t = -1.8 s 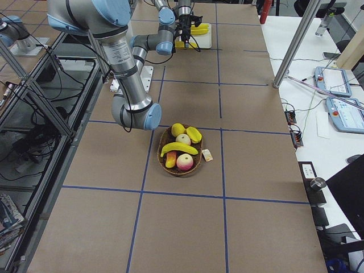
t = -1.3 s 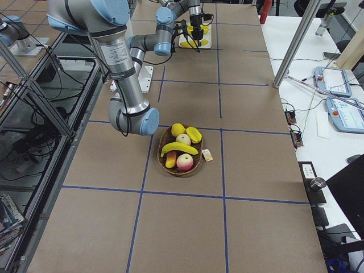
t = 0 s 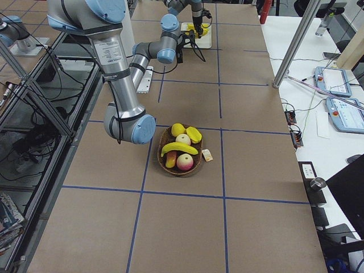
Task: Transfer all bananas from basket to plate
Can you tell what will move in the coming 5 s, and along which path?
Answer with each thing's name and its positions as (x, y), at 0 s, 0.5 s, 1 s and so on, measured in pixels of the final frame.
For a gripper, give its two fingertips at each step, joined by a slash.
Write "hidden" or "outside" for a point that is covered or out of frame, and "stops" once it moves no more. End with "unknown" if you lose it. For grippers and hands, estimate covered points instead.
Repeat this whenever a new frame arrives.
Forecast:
yellow banana: (179, 148) (179, 148) (179, 148) (179, 148) (179, 148) (179, 148) (179, 148) (179, 148) (184, 140) (195, 121) (204, 101)
robot's left gripper: (197, 37)/(199, 39) (199, 36)/(200, 38) (199, 31)/(203, 36) (200, 27)/(204, 31) (199, 25)/(203, 30) (200, 26)/(204, 30) (200, 27)/(204, 31) stops
robot's right gripper: (180, 48)/(182, 61) (181, 48)/(182, 62) (185, 56)/(185, 70) (186, 75)/(185, 89) (178, 105)/(180, 117) (170, 129)/(175, 141) (169, 140)/(173, 152) (169, 144)/(173, 156) (171, 144)/(173, 149) (179, 137)/(180, 142) (194, 98)/(195, 104)

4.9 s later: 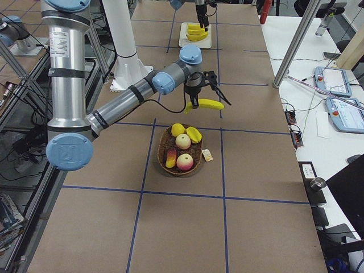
yellow banana: (205, 105) (198, 82) (191, 58) (185, 45) (183, 44) (183, 44) (184, 45) (186, 45) (188, 45) (192, 44) (196, 43)
robot's left gripper: (201, 29)/(205, 32) (203, 32)/(208, 32) (197, 39)/(202, 34) (192, 43)/(197, 38) (186, 50)/(191, 45) (186, 51)/(189, 48) (186, 50)/(188, 49) (188, 51)/(190, 50) (200, 46)/(201, 46) (201, 40)/(202, 41) (201, 41)/(203, 42)
robot's right gripper: (192, 105)/(194, 111) (193, 64)/(193, 69) (179, 46)/(180, 52) (172, 43)/(173, 49) (172, 43)/(172, 48) (171, 42)/(172, 48) (171, 40)/(172, 47) (171, 33)/(173, 47) (176, 36)/(177, 50) (180, 40)/(181, 54) (180, 40)/(181, 54)

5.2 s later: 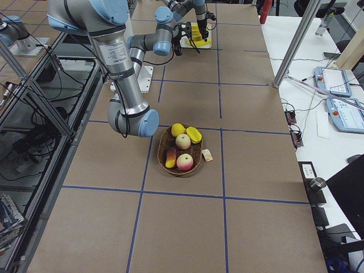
robot's left gripper: (202, 40)/(204, 42) (203, 31)/(207, 35) (206, 9)/(207, 16) outside/(205, 2) outside stops
robot's right gripper: (180, 40)/(181, 54) (186, 49)/(186, 62) (202, 74)/(204, 85) (222, 102)/(228, 115) (218, 138)/(223, 156) (210, 160)/(213, 179) (202, 175)/(203, 196) (201, 179)/(200, 201) stops

